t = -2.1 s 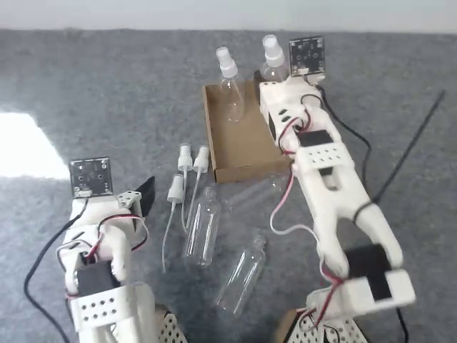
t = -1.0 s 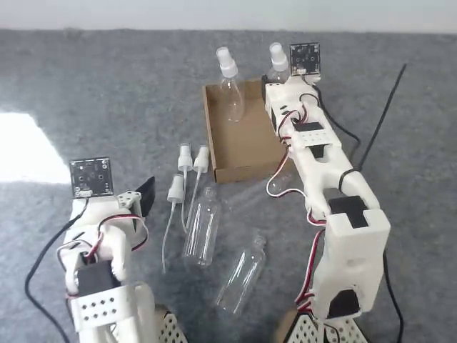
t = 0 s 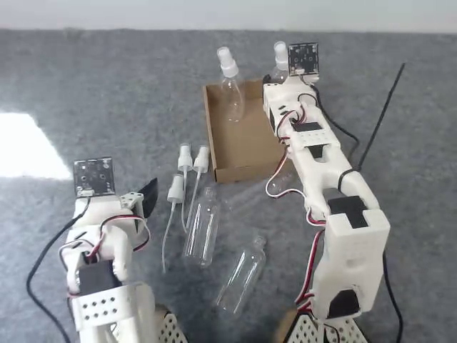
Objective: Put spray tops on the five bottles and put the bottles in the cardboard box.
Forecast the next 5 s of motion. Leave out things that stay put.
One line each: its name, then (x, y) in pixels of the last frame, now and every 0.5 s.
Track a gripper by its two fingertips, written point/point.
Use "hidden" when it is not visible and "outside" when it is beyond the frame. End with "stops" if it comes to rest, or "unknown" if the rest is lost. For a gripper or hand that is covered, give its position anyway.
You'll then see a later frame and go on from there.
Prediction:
clear plastic bottle: (242, 276) (242, 276) (242, 276) (242, 276) (242, 276) (242, 276) (242, 276) (242, 276) (246, 274) (309, 258) (371, 244)
right gripper: (267, 74)/(300, 71) (271, 73)/(307, 71) (273, 61)/(310, 59) (277, 40)/(323, 37) (265, 152)/(305, 133) (254, 225)/(290, 199) (244, 251)/(286, 236) (232, 267)/(273, 257) (235, 263)/(267, 262) (298, 237)/(329, 236) (362, 221)/(393, 222)

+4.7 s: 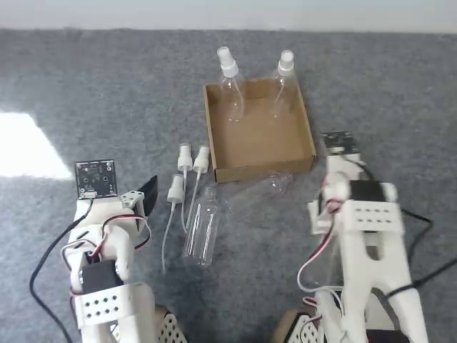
clear plastic bottle: (341, 250) (391, 239) (411, 244) (413, 246) hidden hidden hidden hidden hidden hidden (205, 218)
white spray top with tube: (171, 217) (171, 217) (171, 217) (171, 217) (171, 217) (171, 217) (167, 217) (154, 204) (139, 186) (115, 168) (112, 149)
left gripper: (104, 175)/(157, 175) (104, 175)/(157, 175) (104, 177)/(157, 179) (104, 175)/(157, 180) (116, 174)/(170, 183) (143, 173)/(192, 184) (155, 183)/(182, 189) (146, 165)/(166, 168) (132, 139)/(151, 140) (95, 121)/(116, 117) (83, 103)/(107, 96)
right gripper: (329, 224)/(361, 223) (384, 219)/(415, 222) (391, 230)/(421, 218) (391, 231)/(421, 220) (387, 230)/(417, 223) (387, 227)/(417, 222) (387, 226)/(417, 222) (385, 207)/(415, 202) (382, 184)/(413, 177) (279, 184)/(308, 164) (200, 208)/(226, 184)

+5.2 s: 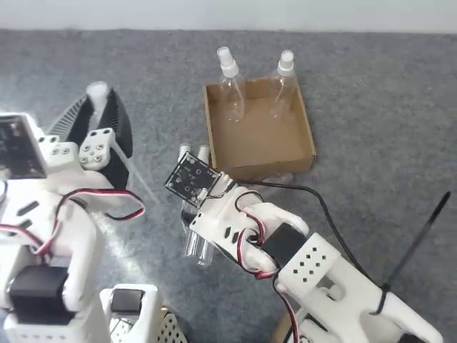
clear plastic bottle: (205, 218) (204, 215) (205, 218) (205, 218) (211, 213) (215, 212) (217, 211) (225, 205) (228, 202) (236, 187) (237, 143)
white spray top with tube: (119, 141) (141, 127) (146, 121) (164, 141) (189, 169) (200, 181) (203, 181) (218, 183) (221, 181) (233, 167) (234, 120)
left gripper: (87, 95)/(112, 88) (108, 84)/(132, 76) (114, 76)/(139, 70) (137, 92)/(160, 88) (172, 127)/(193, 127) (186, 141)/(205, 143) (189, 141)/(208, 143) (202, 146)/(221, 150) (198, 144)/(224, 150) (166, 143)/(209, 149) (169, 154)/(214, 165)
right gripper: (182, 216)/(208, 192) (179, 206)/(210, 188) (182, 209)/(212, 191) (182, 209)/(212, 191) (189, 206)/(220, 188) (194, 205)/(225, 187) (197, 203)/(229, 185) (205, 193)/(236, 171) (208, 188)/(238, 170) (213, 172)/(247, 155) (215, 127)/(253, 114)

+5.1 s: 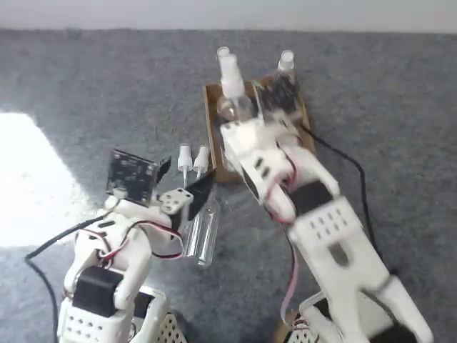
clear plastic bottle: (237, 133) (210, 148) (224, 149) (251, 112) (241, 116) (240, 128) (236, 132) (239, 131) stops
white spray top with tube: (233, 109) (201, 122) (219, 126) (249, 87) (239, 96) (239, 109) (233, 114) (239, 113) (240, 120) stops
left gripper: (171, 156)/(216, 169) (181, 148)/(227, 184) (183, 148)/(231, 184) (129, 153)/(182, 159) (102, 171)/(143, 169) (109, 173)/(149, 171) stops
right gripper: (215, 116)/(253, 104) (182, 135)/(217, 116) (195, 133)/(233, 118) (226, 86)/(266, 76) (220, 90)/(253, 84) (221, 109)/(253, 102) (216, 113)/(248, 106) (219, 108)/(257, 101) (216, 109)/(258, 101) (215, 99)/(259, 92) (218, 91)/(265, 82)

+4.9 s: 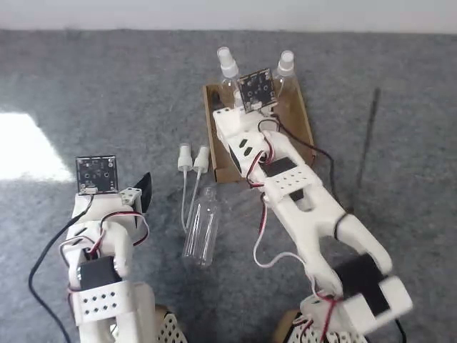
clear plastic bottle: (258, 195) (258, 195) (258, 195) (258, 195) (258, 195) (278, 199) (321, 205) (370, 211) (410, 215) (418, 217) hidden
white spray top with tube: (184, 182) (184, 182) (184, 182) (184, 182) (184, 182) (184, 182) (184, 182) (184, 182) (184, 182) (171, 185) (152, 186)
left gripper: (109, 173)/(149, 171) (109, 173)/(149, 171) (109, 174)/(151, 173) (109, 172)/(150, 171) (109, 172)/(150, 171) (109, 172)/(150, 171) (118, 162)/(159, 163) (134, 146)/(175, 149) (150, 136)/(189, 141) (165, 151)/(179, 153) (148, 150)/(164, 152)
right gripper: (215, 91)/(260, 84) (228, 89)/(284, 76) (238, 191)/(289, 193) (234, 198)/(278, 205) (241, 193)/(272, 207) (268, 189)/(292, 207) (311, 196)/(335, 205) (355, 210)/(381, 203) (391, 221)/(417, 202) (400, 222)/(427, 204) (410, 222)/(437, 207)

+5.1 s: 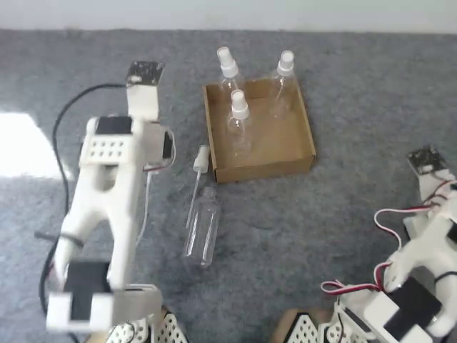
clear plastic bottle: hidden hidden hidden (428, 200) hidden hidden (212, 213) (211, 212) (211, 211) (210, 213) (219, 200)
white spray top with tube: (148, 186) (146, 215) (147, 217) (147, 210) (128, 190) (111, 146) (132, 123) (154, 132) (161, 132) (169, 146) (179, 148)
left gripper: (145, 149)/(161, 152) (139, 178)/(156, 179) (139, 180)/(157, 182) (138, 174)/(156, 176) (118, 144)/(137, 144) (77, 106)/(99, 95) (91, 87)/(112, 73) (117, 92)/(137, 81) (126, 93)/(147, 83) (141, 108)/(160, 101) (155, 119)/(174, 115)
right gripper: (412, 222)/(439, 207) (411, 202)/(439, 188) (416, 204)/(445, 195) (403, 182)/(433, 173) (320, 173)/(350, 156) (217, 201)/(240, 176) (191, 210)/(213, 186) (190, 208)/(217, 187) (189, 207)/(216, 186) (188, 207)/(216, 187) (195, 186)/(226, 171)

